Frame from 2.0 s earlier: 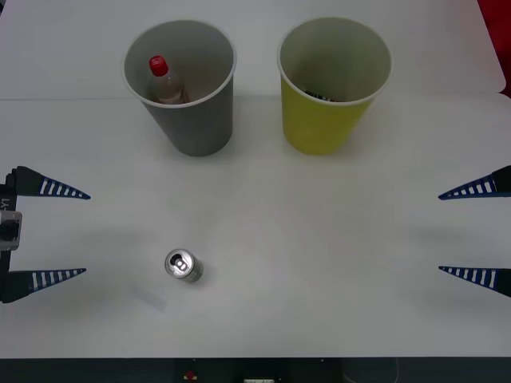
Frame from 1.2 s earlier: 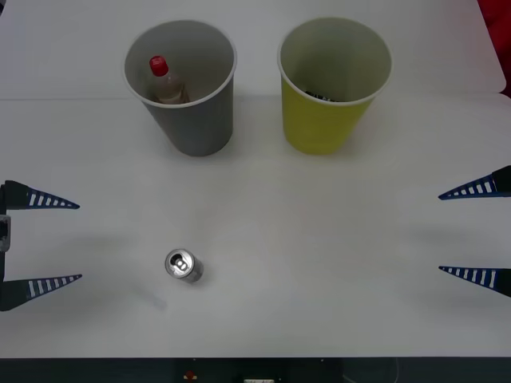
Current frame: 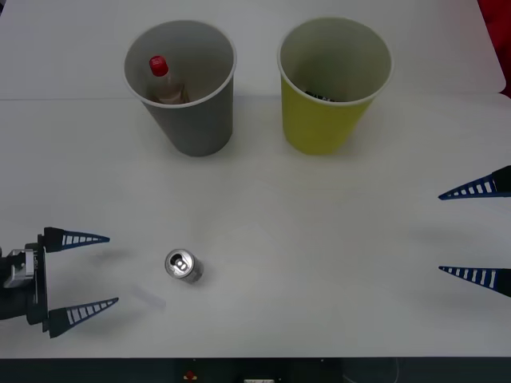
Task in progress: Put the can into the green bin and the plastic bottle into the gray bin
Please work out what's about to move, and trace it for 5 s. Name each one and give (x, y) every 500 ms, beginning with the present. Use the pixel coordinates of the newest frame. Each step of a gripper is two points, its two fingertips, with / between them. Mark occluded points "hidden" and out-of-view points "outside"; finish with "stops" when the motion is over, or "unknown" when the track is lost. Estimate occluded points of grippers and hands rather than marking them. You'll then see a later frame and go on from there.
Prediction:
black aluminum can: (184, 266) (184, 266) (184, 266) (184, 266) (185, 266) (187, 265) (193, 264) (213, 245) (219, 226) (220, 207) (247, 153)
robot's left gripper: (118, 295)/(110, 240) (148, 294)/(136, 244) (180, 291)/(167, 244) (209, 286)/(194, 239) (211, 276)/(201, 245) (207, 263)/(206, 260) (212, 264)/(211, 261) (234, 247)/(233, 243) (238, 229)/(236, 226) (237, 214)/(235, 211) (264, 162)/(262, 159)

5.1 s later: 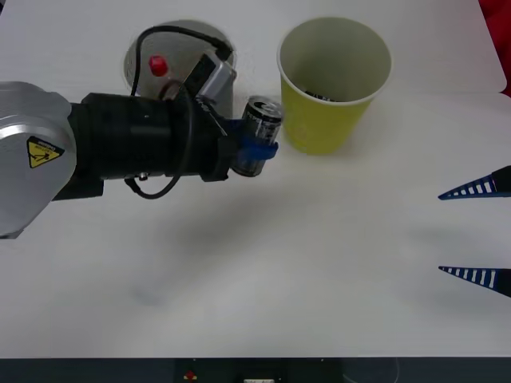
black aluminum can: (256, 136) (300, 63) (320, 42) (340, 24) (319, 78) (319, 89) stops
robot's left gripper: (277, 141)/(274, 138) (320, 68)/(317, 66) (345, 33)/(342, 30) (353, 28)/(350, 26) (368, 45)/(337, 19) (364, 62)/(327, 18) (320, 120)/(293, 64) (264, 183)/(246, 123) (205, 226)/(196, 162) (144, 261)/(143, 194) (111, 287)/(111, 220)

